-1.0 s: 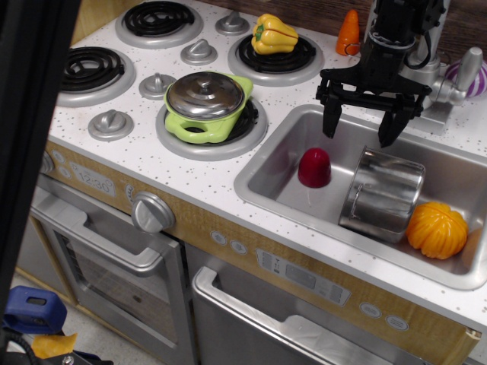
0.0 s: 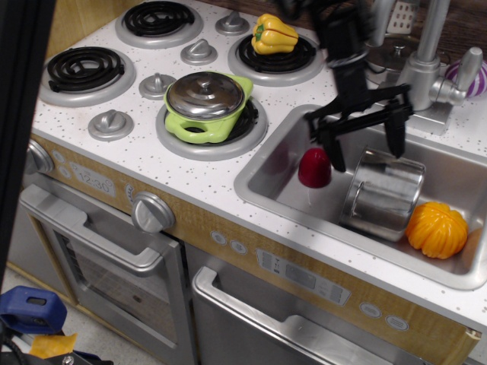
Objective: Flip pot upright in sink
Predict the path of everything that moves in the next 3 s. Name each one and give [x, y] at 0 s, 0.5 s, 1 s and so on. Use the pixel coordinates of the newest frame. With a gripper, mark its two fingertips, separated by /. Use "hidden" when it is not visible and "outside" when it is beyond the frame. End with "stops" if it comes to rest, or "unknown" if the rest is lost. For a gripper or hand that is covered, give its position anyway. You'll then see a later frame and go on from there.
steel pot: [383, 195] [383, 195] [383, 195] [379, 197] [374, 200] [368, 197] [363, 195]
orange toy pumpkin: [437, 230] [437, 230] [437, 230] [435, 234] [433, 240] stops
black robot gripper: [341, 170]/[398, 157] [349, 175]/[405, 159] [357, 180]/[413, 160] [361, 184]/[413, 168] [363, 187]/[410, 179] [370, 185]/[412, 179] [377, 183]/[415, 179]

